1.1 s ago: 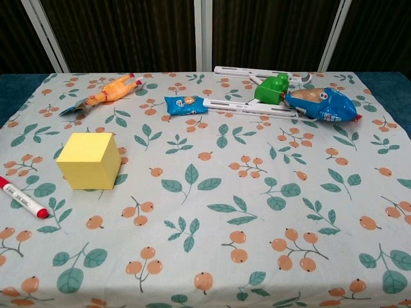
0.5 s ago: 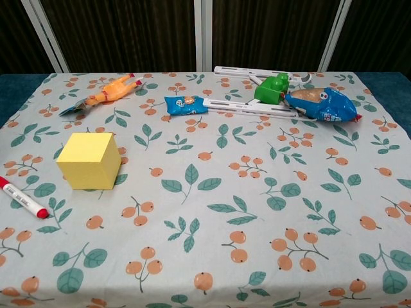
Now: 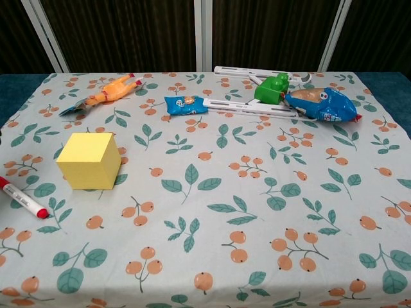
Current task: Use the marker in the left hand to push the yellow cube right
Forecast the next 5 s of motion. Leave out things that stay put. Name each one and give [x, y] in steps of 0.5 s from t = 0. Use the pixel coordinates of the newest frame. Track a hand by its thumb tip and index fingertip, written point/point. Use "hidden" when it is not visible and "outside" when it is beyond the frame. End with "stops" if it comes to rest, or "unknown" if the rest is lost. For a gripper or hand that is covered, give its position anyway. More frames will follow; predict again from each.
white marker with red cap: [20, 197] [20, 197] [20, 197] [20, 197] [18, 190] [14, 177] [17, 166] [55, 165] [91, 160] [123, 154] [162, 147]
yellow cube: [91, 161] [91, 161] [91, 161] [91, 161] [91, 161] [91, 161] [93, 161] [111, 159] [141, 155] [180, 149] [219, 142]
left robot hand: [0, 181]/[0, 144] [2, 201]/[25, 178] [9, 207]/[28, 187] [15, 203]/[23, 188] [13, 197]/[17, 184] [6, 184]/[7, 171] [11, 174]/[11, 161] [51, 172]/[46, 159] [82, 166]/[76, 155] [121, 160]/[115, 149] [160, 152]/[154, 142]

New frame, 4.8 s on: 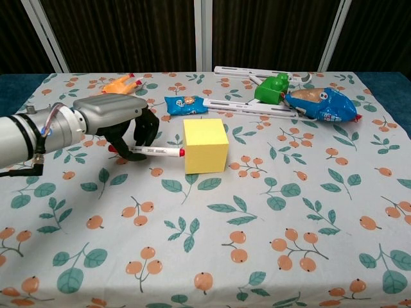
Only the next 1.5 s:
white marker with red cap: [147, 151] [184, 141] [180, 133] [107, 150]
yellow cube: [205, 146] [240, 137] [246, 137] [247, 137]
left robot hand: [146, 157]/[139, 146] [182, 146]/[176, 135] [180, 139]/[173, 128] [98, 148]/[104, 135]

